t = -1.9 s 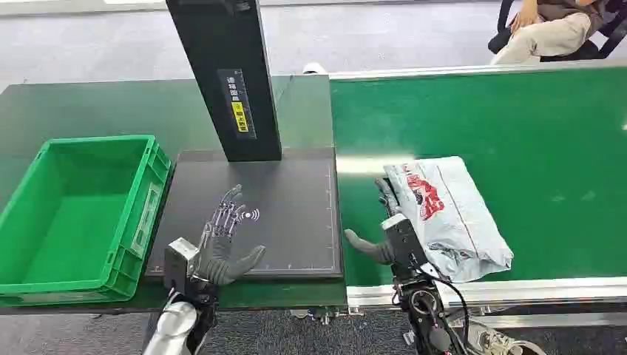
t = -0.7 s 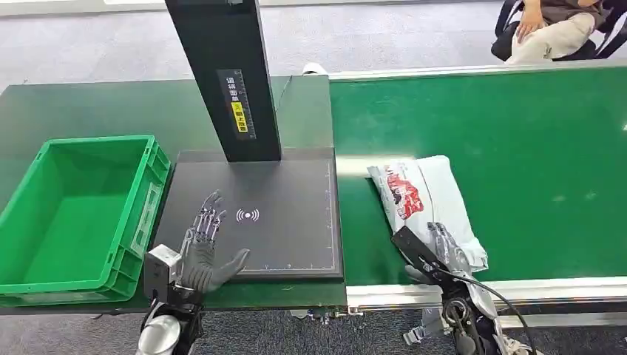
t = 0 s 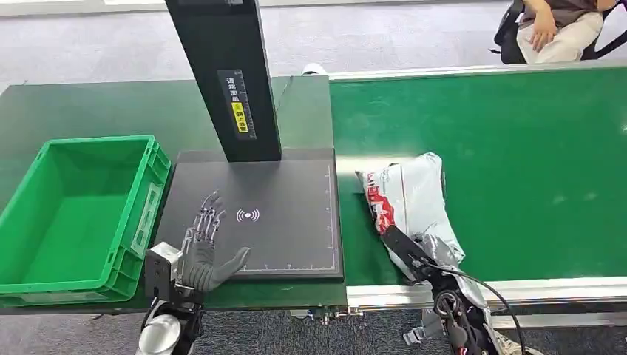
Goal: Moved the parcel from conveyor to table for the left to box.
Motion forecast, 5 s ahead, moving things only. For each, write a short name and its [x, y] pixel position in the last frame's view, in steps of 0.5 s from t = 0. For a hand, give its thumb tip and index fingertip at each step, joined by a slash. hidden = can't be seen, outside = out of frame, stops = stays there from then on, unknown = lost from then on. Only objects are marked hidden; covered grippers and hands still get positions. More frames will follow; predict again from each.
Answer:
white plastic parcel with red print: [410, 216] [397, 219] [423, 209] [412, 199] [401, 188] [342, 202] [286, 217] stops
left robot hand: [248, 249]/[218, 192] [246, 250]/[217, 193] [235, 259]/[203, 200] [239, 255]/[206, 194] [242, 251]/[210, 188] [249, 247]/[219, 184] [255, 244]/[229, 181] [255, 248]/[233, 185] [259, 246]/[232, 186] [259, 249]/[230, 189] [253, 252]/[211, 188]
right robot hand: [404, 265]/[416, 236] [400, 262]/[400, 235] [438, 235]/[441, 198] [414, 215]/[421, 178] [390, 195]/[401, 158] [331, 219]/[333, 186] [274, 245]/[267, 217] [264, 238]/[257, 207] [274, 231]/[269, 173] [297, 213]/[313, 146] [334, 211]/[346, 144]

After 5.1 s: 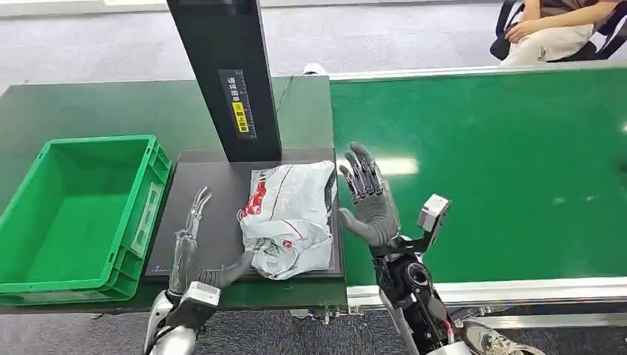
white plastic parcel with red print: [287, 219] [287, 219] [287, 223] [282, 224] [239, 223] [197, 221] [130, 198] [50, 143] [35, 134] [39, 142] [43, 150]
white plastic parcel with red print: hidden [625, 166] [623, 172] [622, 180] [621, 185] [620, 189] [619, 193] [617, 197] [615, 201] [612, 203] [610, 205]
left robot hand: [252, 253]/[208, 188] [294, 284]/[293, 220] [290, 284]/[304, 245] [280, 272]/[281, 249] [231, 249]/[214, 217] [181, 226]/[147, 184] [102, 188]/[55, 140] [13, 126]/[0, 80] [10, 101]/[0, 72] [21, 118]/[2, 87] [32, 134]/[4, 103]
right robot hand: [341, 211]/[353, 144] [341, 231]/[351, 164] [342, 236]/[352, 169] [346, 236]/[357, 170] [352, 234]/[364, 169] [358, 232]/[370, 169] [360, 232]/[373, 170] [359, 233]/[373, 174] [355, 236]/[368, 177] [348, 235]/[359, 177] [340, 234]/[349, 177]

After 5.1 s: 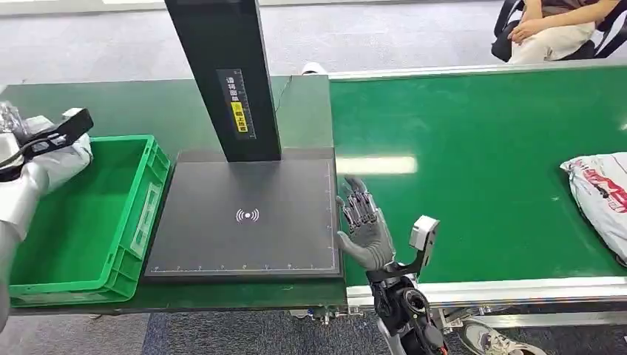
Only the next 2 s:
white plastic parcel with red print: [44, 152] [62, 175] [80, 197] [72, 195] [67, 193]
white plastic parcel with red print: [609, 206] [605, 208] [601, 210] [596, 212] [593, 213]
left robot hand: [34, 137]/[5, 106] [24, 137]/[2, 77] [15, 137]/[0, 49] [122, 169]/[92, 86] [186, 188]/[147, 109]
right robot hand: [339, 233]/[347, 177] [341, 234]/[352, 178] [344, 234]/[357, 179] [350, 233]/[365, 175] [354, 231]/[369, 173]

